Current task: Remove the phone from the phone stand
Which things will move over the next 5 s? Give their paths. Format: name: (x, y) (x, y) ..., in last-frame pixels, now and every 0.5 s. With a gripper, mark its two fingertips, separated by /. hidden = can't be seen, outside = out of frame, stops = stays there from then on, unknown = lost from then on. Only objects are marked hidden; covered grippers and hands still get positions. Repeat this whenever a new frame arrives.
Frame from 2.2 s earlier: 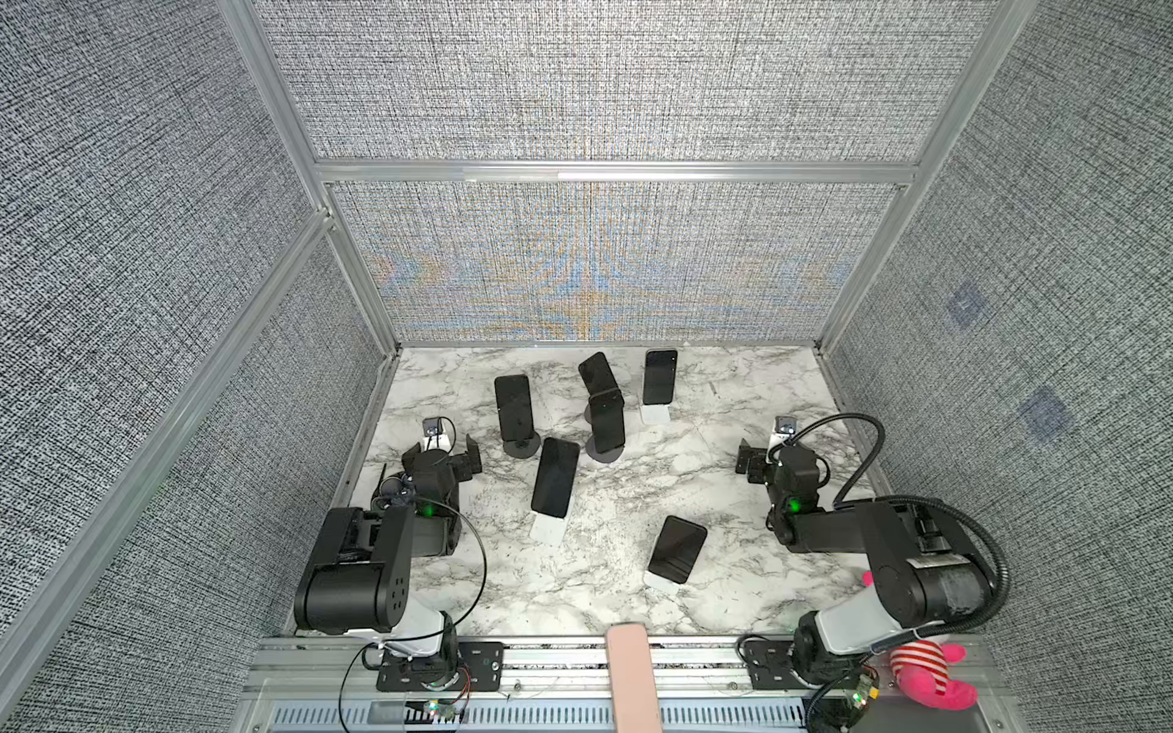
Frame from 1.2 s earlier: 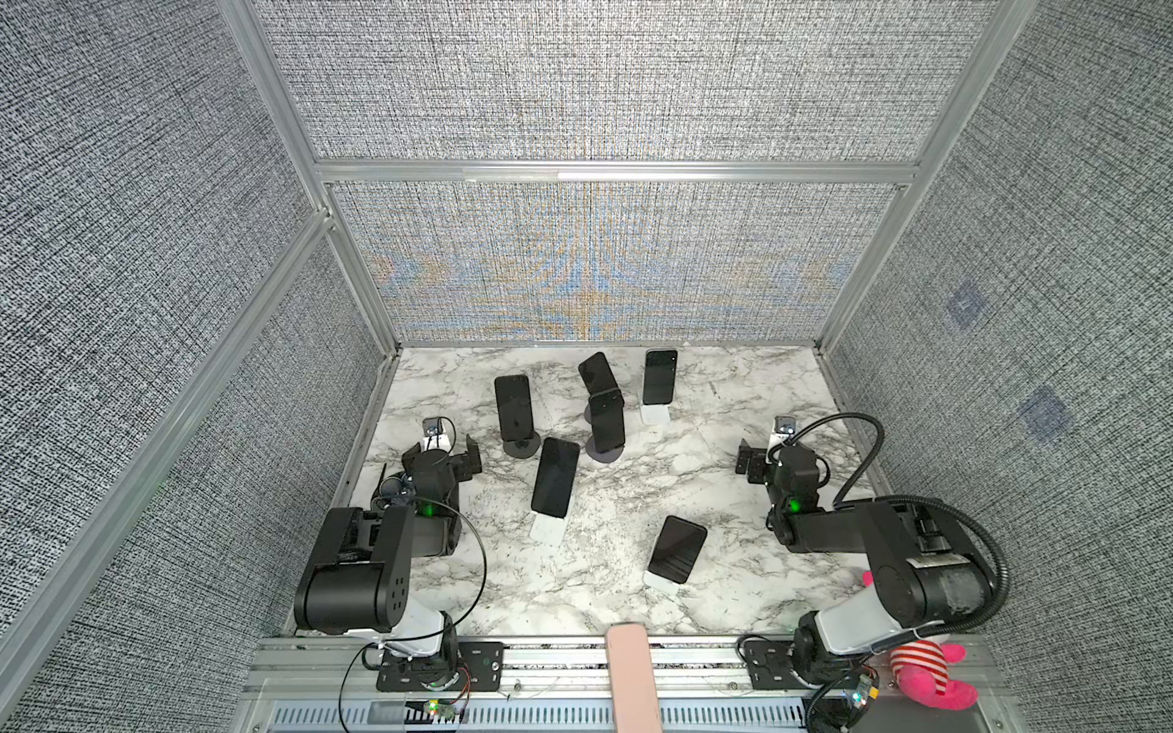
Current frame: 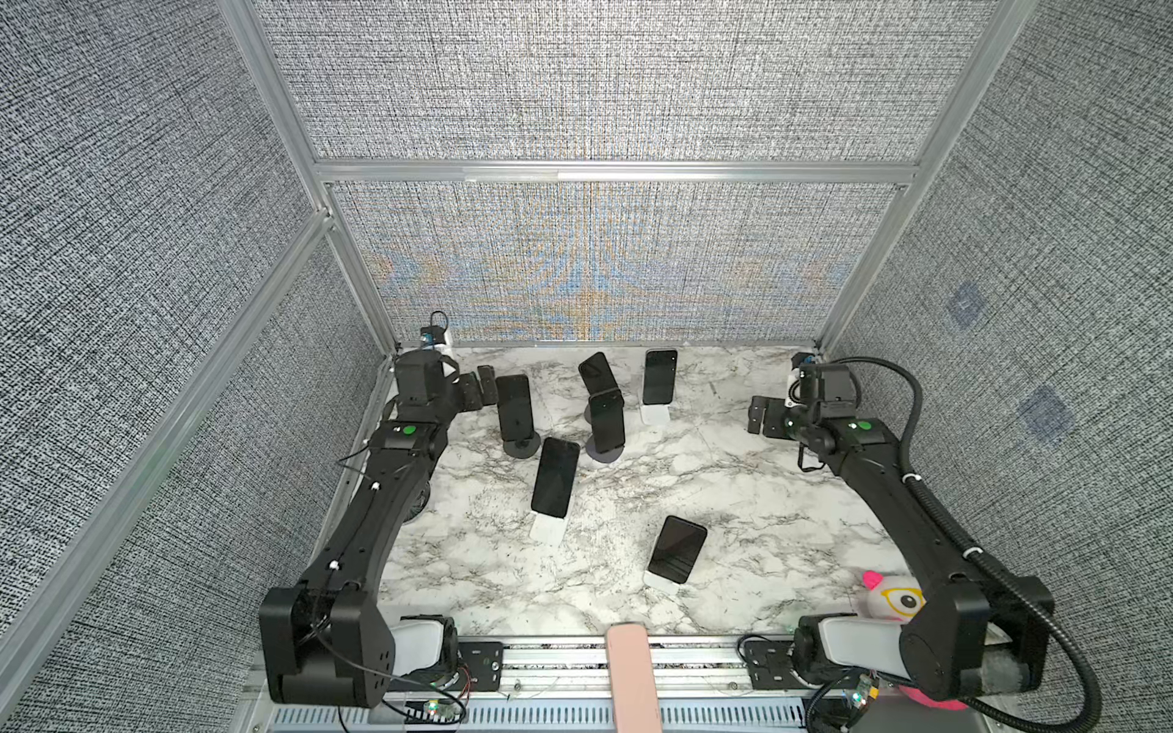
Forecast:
black smartphone: (515, 407) (515, 407) (515, 407) (515, 407) (515, 407) (515, 407) (516, 402) (534, 380) (601, 383) (614, 386) (616, 400)
robot's left gripper: (443, 377)/(490, 371) (475, 371)/(515, 371) (496, 384)/(539, 386) (494, 388)/(536, 383) (497, 392)/(535, 388) (497, 398)/(530, 394) (494, 399)/(525, 395) (511, 363)/(544, 361) (603, 366)/(629, 364) (612, 369)/(637, 365) (613, 372)/(637, 367)
robot's right gripper: (751, 410)/(800, 415) (740, 427)/(786, 430) (740, 430)/(787, 434) (745, 432)/(792, 436) (745, 435)/(792, 439) (748, 439)/(794, 443) (751, 439)/(796, 443) (723, 422)/(752, 418) (639, 413)/(653, 404) (626, 398)/(632, 396) (626, 399)/(627, 399)

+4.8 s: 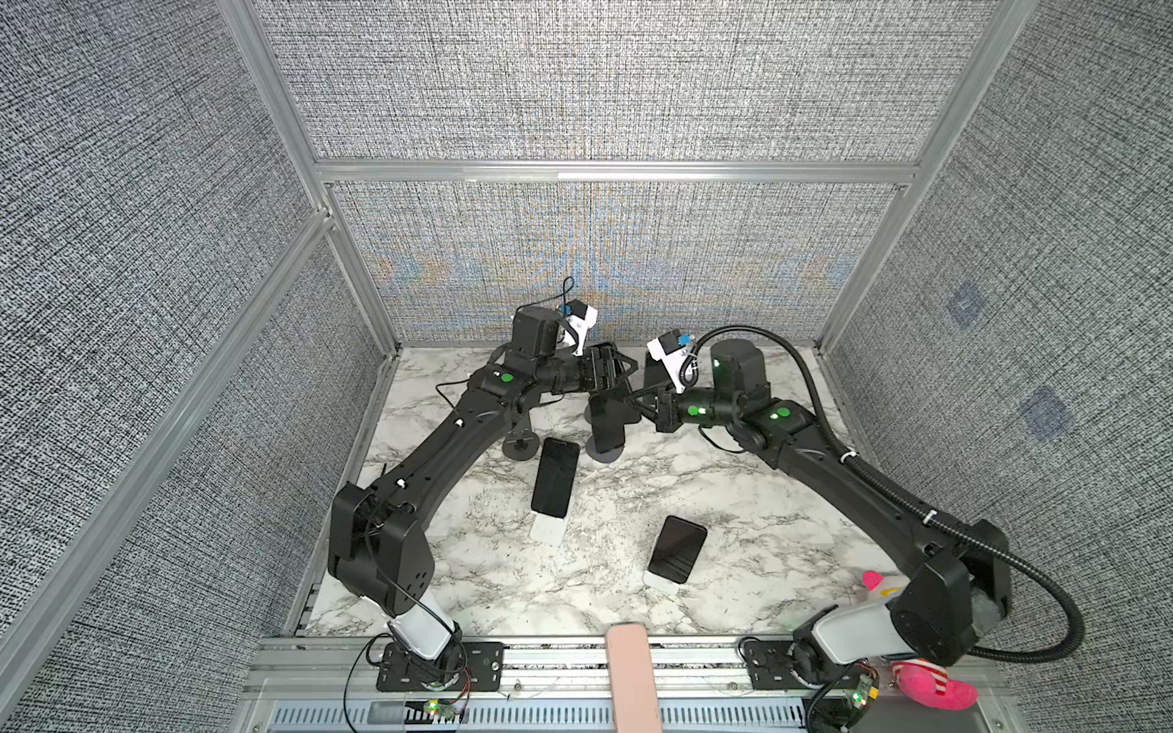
black smartphone: (616, 387) (617, 415) (608, 459) (586, 475) stops
large black smartphone: (555, 476) (555, 476) (555, 476) (555, 476) (555, 476) (555, 476) (555, 476) (556, 474) (565, 457) (584, 441) (605, 429)
robot's left gripper: (611, 370)/(636, 366) (616, 373)/(641, 367) (625, 371)/(638, 367) (597, 389)/(623, 388) (560, 412)/(603, 414) (543, 450)/(587, 459) (540, 455)/(584, 465) (539, 460)/(577, 468) (542, 448)/(576, 452) (581, 424)/(613, 423) (595, 419)/(624, 413)
robot's right gripper: (626, 399)/(626, 398) (632, 396)/(633, 396) (639, 395)/(640, 395) (680, 408)/(690, 412) (679, 430)/(697, 430) (677, 443)/(709, 440) (681, 445)/(714, 440) (682, 445)/(715, 440) (670, 450)/(698, 443) (625, 456)/(638, 448) (605, 441)/(605, 441)

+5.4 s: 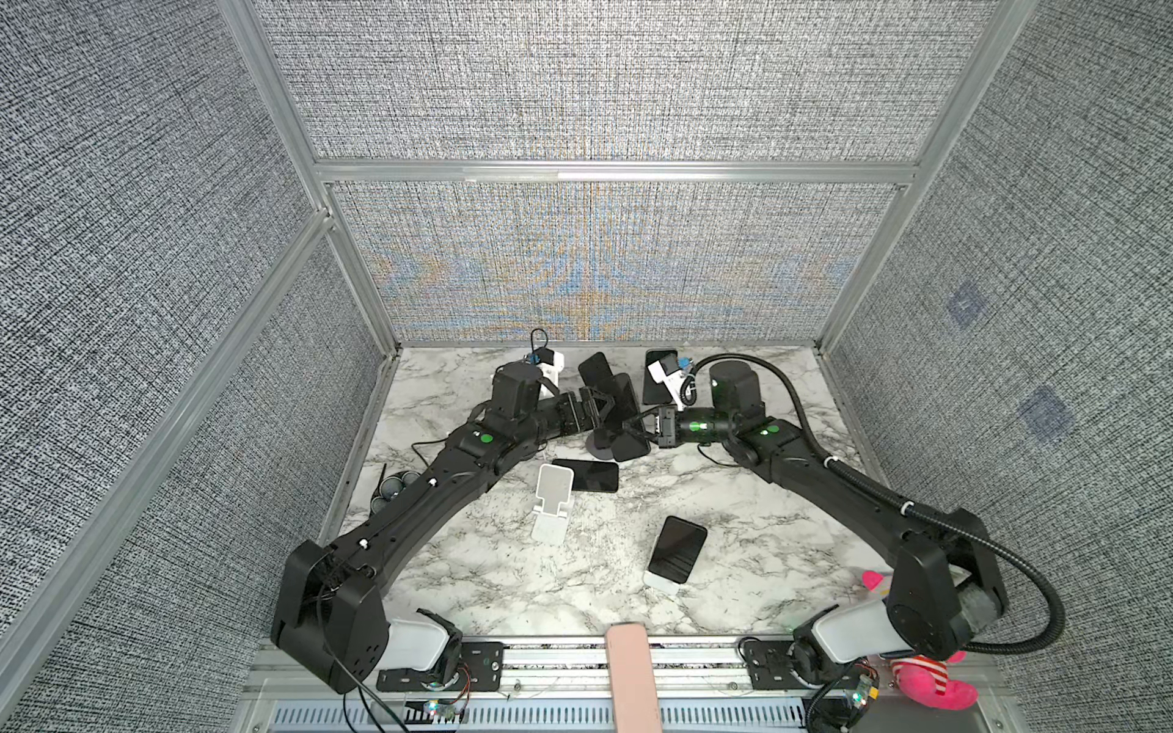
large black smartphone: (623, 418) (628, 409) (628, 398) (627, 396) (633, 397) (634, 399) (637, 399) (647, 396) (694, 416) (731, 429) (714, 423)
robot's left gripper: (581, 411)/(613, 402) (611, 400)/(631, 390) (627, 383)/(628, 383) (624, 381)/(626, 381) (635, 382)/(636, 381) (635, 383)/(637, 382) (635, 384)/(637, 383) (637, 386)/(644, 382) (628, 378)/(641, 373) (538, 435)/(584, 437) (533, 471)/(579, 475)
robot's right gripper: (622, 425)/(622, 425) (635, 415)/(635, 415) (628, 406)/(628, 406) (642, 396)/(655, 395) (629, 428)/(661, 421) (619, 418)/(646, 414) (622, 419)/(643, 416) (627, 416)/(650, 414) (672, 433)/(697, 432) (718, 448)/(743, 450) (699, 436)/(721, 439)

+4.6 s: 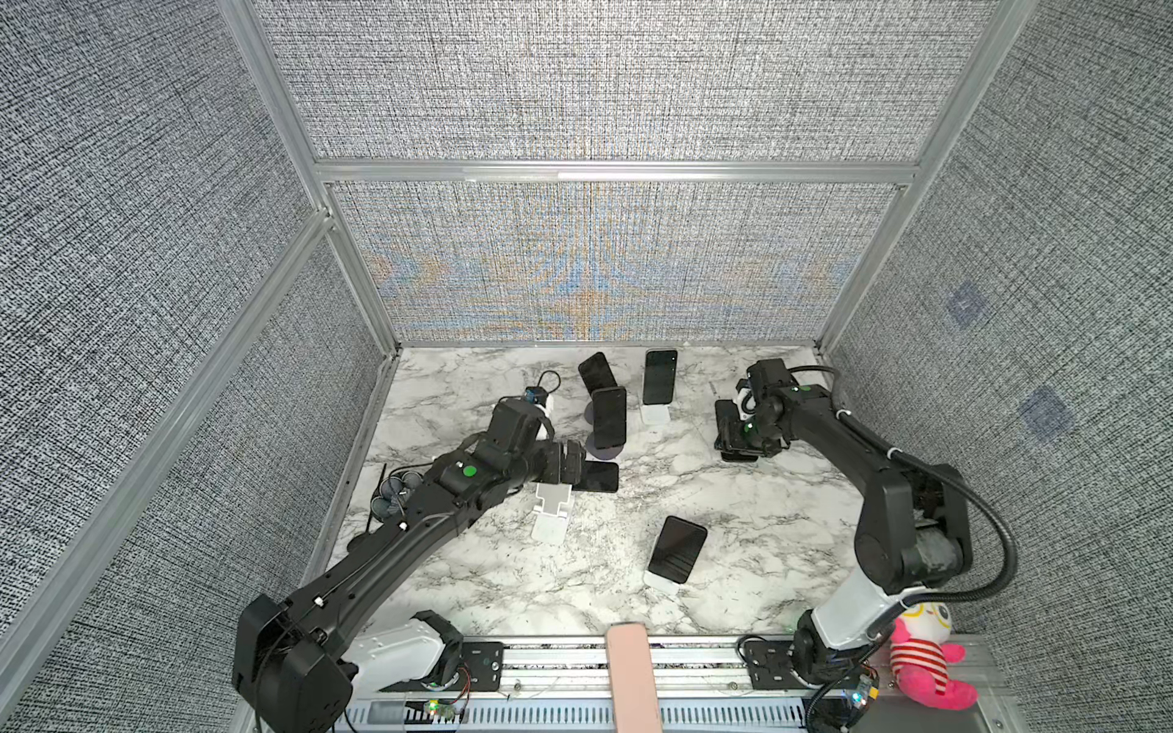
large black smartphone: (735, 431) (711, 421) (702, 413) (700, 414) (702, 421) stops
white phone stand: (552, 504) (552, 504) (552, 504) (552, 504) (553, 504) (552, 504) (514, 501) (493, 498) stops
robot's left gripper: (537, 448)/(582, 452) (534, 473)/(580, 478) (536, 482)/(581, 486) (540, 481)/(578, 484) (542, 477)/(574, 480) (539, 477)/(570, 478) (496, 478)/(528, 475) (472, 473)/(504, 467) (462, 462)/(510, 453) (450, 451)/(501, 443) (455, 450)/(505, 443)
robot's right gripper: (718, 446)/(742, 449) (697, 435)/(718, 438) (686, 428)/(707, 430) (686, 428)/(707, 430) (687, 433)/(712, 435) (693, 427)/(722, 428) (680, 429)/(705, 416) (592, 461)/(607, 442) (570, 442)/(571, 441) (567, 440)/(568, 439) (581, 459)/(583, 458)

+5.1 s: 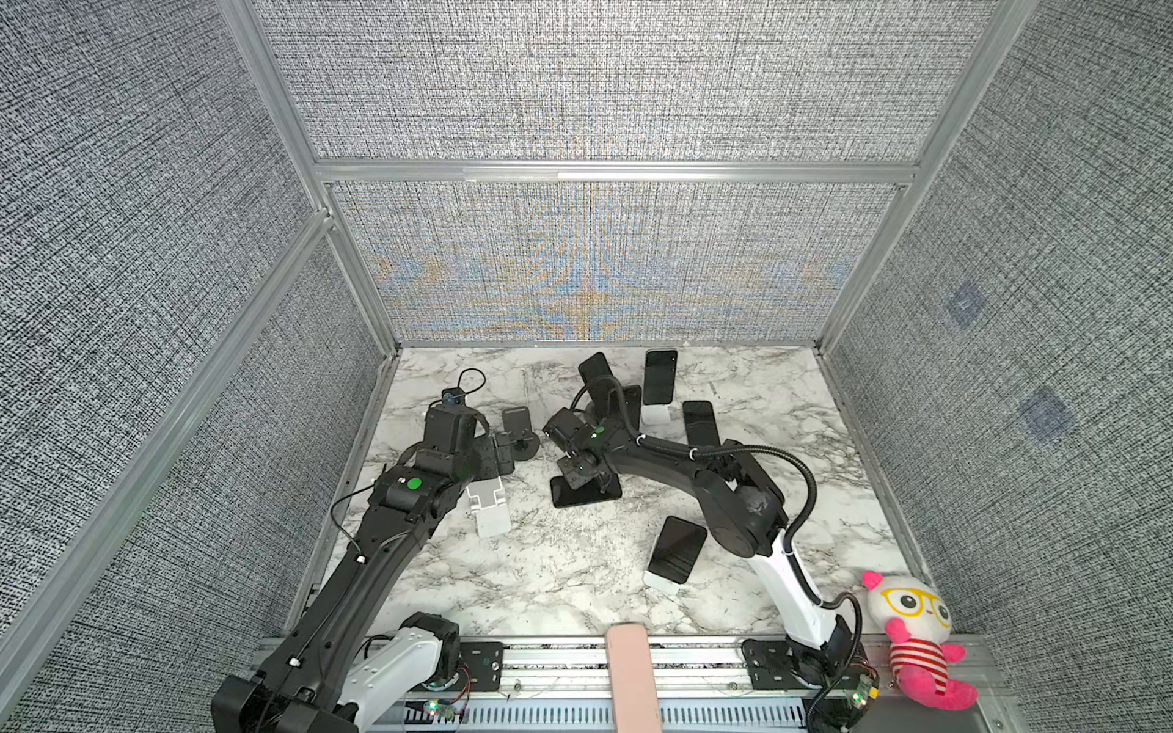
black smartphone: (585, 487) (590, 515) (590, 515) (590, 515) (590, 515) (590, 515) (596, 506) (606, 492) (619, 479) (625, 468) (634, 460)
black smartphone: (625, 416) (653, 436) stops
robot's left gripper: (455, 452)/(505, 444) (455, 455)/(506, 447) (487, 446)/(535, 451) (559, 476)/(599, 500) (571, 498)/(607, 522) (575, 505)/(603, 526) (580, 496)/(605, 515) (597, 480)/(622, 499) (609, 464)/(634, 484) (613, 451)/(637, 473) (616, 441)/(640, 464)
robot's right gripper: (581, 467)/(582, 467) (569, 498)/(570, 497) (592, 479)/(600, 474) (675, 430)/(702, 426) (705, 441)/(737, 441) (705, 442)/(735, 442) (688, 451)/(715, 451) (655, 442)/(672, 446) (633, 443)/(644, 448) (632, 446)/(635, 448) (639, 435)/(639, 436)

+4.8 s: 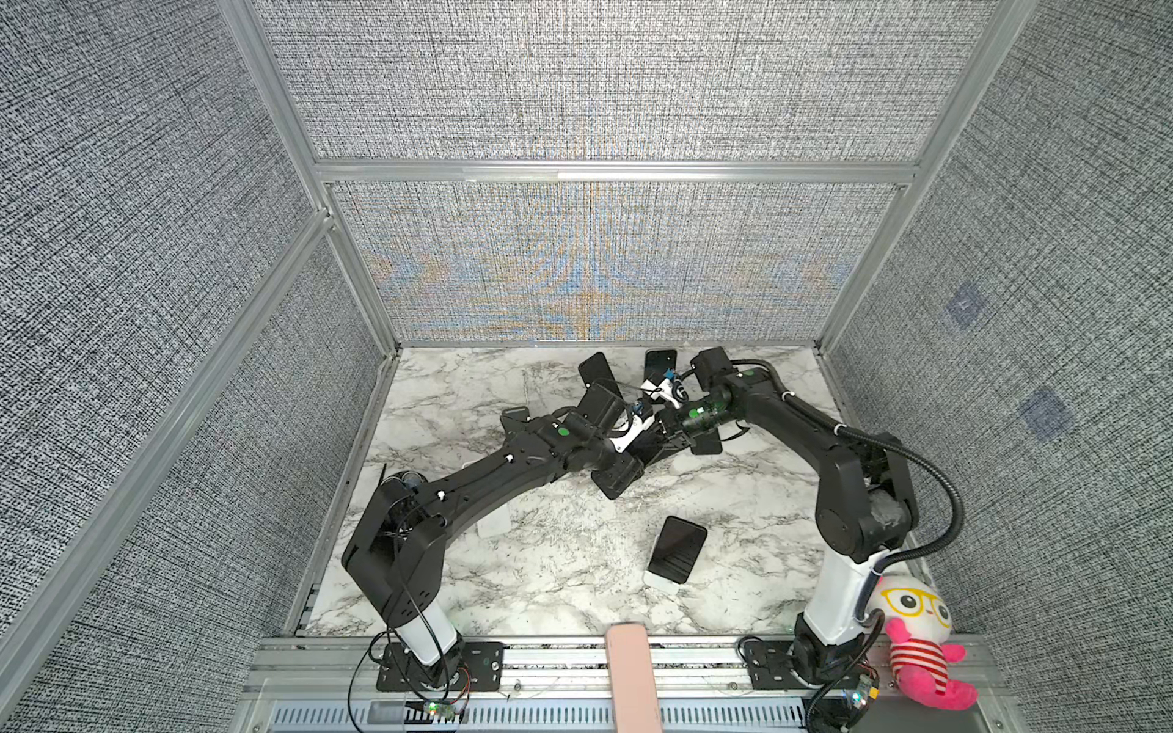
black smartphone: (627, 464) (645, 456) (656, 443) (648, 424) (637, 407) (631, 403) (643, 411) (655, 420) (659, 417) (657, 404) (649, 397)
robot's left gripper: (616, 450)/(639, 472) (603, 435)/(635, 458) (595, 433)/(631, 440) (609, 428)/(633, 416) (628, 409)/(631, 407) (620, 396)/(622, 396) (639, 413)/(640, 414) (644, 407)/(645, 408) (626, 396)/(642, 399) (648, 380)/(649, 380) (644, 375)/(646, 374)
robot's right gripper: (634, 444)/(635, 444) (655, 433)/(656, 433) (666, 425)/(667, 425) (669, 400)/(670, 401) (656, 394)/(656, 394) (692, 382)/(700, 385) (657, 414)/(660, 407) (647, 419)/(647, 419) (656, 408)/(656, 408) (652, 398)/(652, 398) (650, 421)/(674, 404)

